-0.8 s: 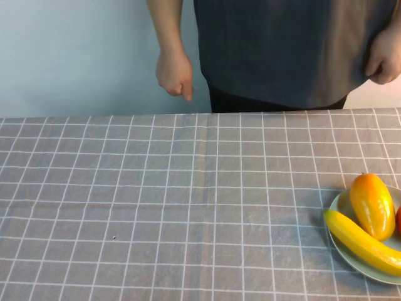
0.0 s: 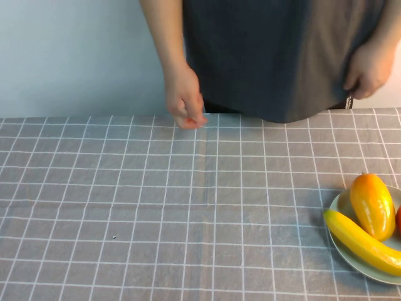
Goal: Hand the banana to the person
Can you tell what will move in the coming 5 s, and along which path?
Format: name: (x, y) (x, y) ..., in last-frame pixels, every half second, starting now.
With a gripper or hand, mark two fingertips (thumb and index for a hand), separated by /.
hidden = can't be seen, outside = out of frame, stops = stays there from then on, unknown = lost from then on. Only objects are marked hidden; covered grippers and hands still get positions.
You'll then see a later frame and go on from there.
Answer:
human hand on the left: (202, 122)/(197, 127) (211, 125)/(207, 131) (217, 126)/(213, 133) (208, 115)/(205, 123) (197, 105)/(193, 113) (200, 106)/(196, 114) (203, 108)/(198, 117) (204, 107)/(199, 116) stops
human hand on the right: (347, 88)/(355, 95) (363, 88)/(371, 94) (371, 89)/(379, 95) (355, 92)/(363, 97) (356, 89)/(363, 94) (356, 86)/(363, 91) (361, 87)/(367, 92) stops
robot's right gripper: outside outside outside outside outside (372, 265)/(393, 244) (358, 273)/(378, 248) (355, 268)/(373, 245) (356, 261)/(372, 242) (353, 256)/(370, 234) (352, 262)/(369, 240)

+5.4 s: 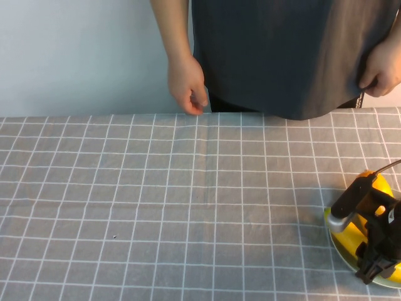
yellow banana: (366, 248) (375, 240) (350, 185) (325, 130) (252, 135) (231, 139) (226, 130) (219, 121) (214, 122) (212, 124) (209, 118)
human hand on the left: (206, 105)/(200, 114) (207, 108)/(200, 118) (212, 145)/(224, 166) (217, 182)/(247, 214) (201, 172)/(245, 203) (179, 162)/(234, 187) (173, 158)/(230, 143) (169, 152)/(225, 129) (163, 151)/(218, 132) (162, 153)/(217, 134) (157, 148)/(213, 127)
human hand on the right: (362, 87)/(368, 92) (360, 88)/(367, 93) outside outside outside (377, 87)/(383, 92) outside (371, 85)/(381, 87) (367, 87)/(374, 92) (365, 88)/(372, 93) (363, 86)/(370, 92)
robot's right gripper: (353, 259)/(365, 243) (364, 254)/(375, 241) outside (324, 150)/(330, 127) (240, 151)/(242, 129) (245, 148)/(255, 107) (338, 101)/(342, 97) (400, 89)/outside outside outside outside

